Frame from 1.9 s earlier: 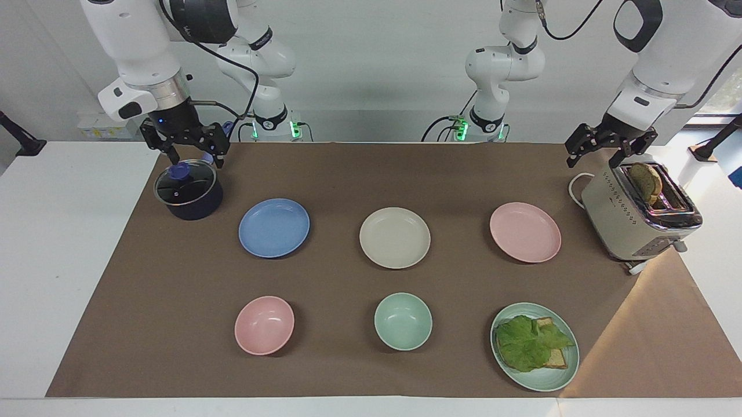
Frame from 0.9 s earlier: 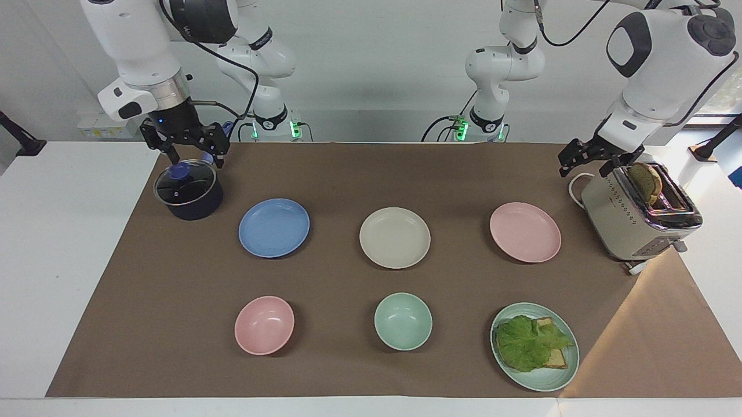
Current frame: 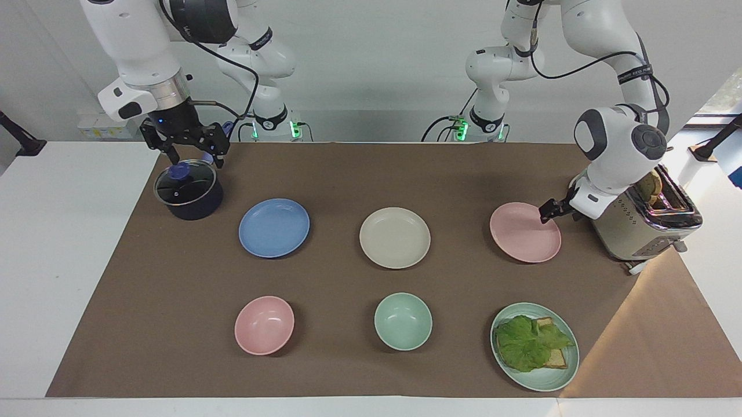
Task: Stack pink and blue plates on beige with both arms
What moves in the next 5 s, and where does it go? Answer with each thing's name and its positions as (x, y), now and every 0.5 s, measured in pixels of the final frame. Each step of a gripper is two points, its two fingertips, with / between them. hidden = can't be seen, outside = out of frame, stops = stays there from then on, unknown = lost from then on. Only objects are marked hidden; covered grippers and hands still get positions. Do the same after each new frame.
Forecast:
pink plate: (525, 232) (525, 232) (524, 231) (518, 226) (501, 214) (438, 214) (404, 229) (396, 236) stops
robot's left gripper: (545, 220)/(575, 217) (543, 225)/(570, 221) (541, 224)/(558, 220) (548, 221)/(550, 220) (544, 199)/(545, 199) (467, 200)/(468, 200) (430, 221)/(432, 220) (425, 226)/(443, 221) (497, 234)/(527, 228) (555, 198)/(593, 195) (569, 171)/(610, 169)
robot's right gripper: (178, 162)/(219, 165) (178, 162)/(219, 165) (178, 162)/(219, 165) (177, 162)/(219, 165) (177, 162)/(219, 165) (177, 162)/(218, 166) (177, 162)/(218, 166) (176, 162)/(218, 166) (176, 162)/(218, 166) (175, 176)/(215, 178) (191, 209)/(226, 210)

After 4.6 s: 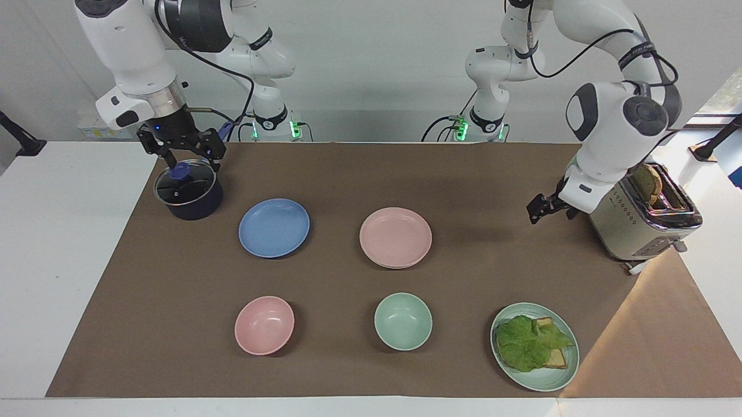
blue plate: (274, 227) (274, 227) (274, 227) (274, 227) (275, 229) (293, 225) (342, 218) (393, 220) (395, 229) stops
robot's left gripper: (559, 192)/(598, 190) (570, 169)/(611, 167) stops
robot's right gripper: (176, 180)/(216, 183) (193, 213)/(228, 213) (214, 230)/(244, 230) (227, 231)/(251, 231) (241, 232)/(243, 231) (250, 225)/(252, 224) (303, 219)/(304, 219) (359, 217)/(360, 217) (360, 230)/(361, 230) stops

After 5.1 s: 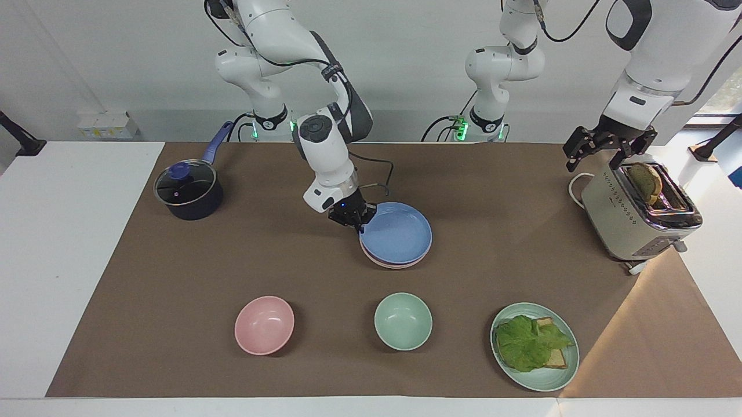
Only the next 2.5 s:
robot's right gripper: (360, 232)/(361, 232) (347, 233)/(369, 231) (275, 214)/(308, 216) (193, 175)/(229, 180) (184, 154)/(224, 158) (185, 158)/(225, 162)

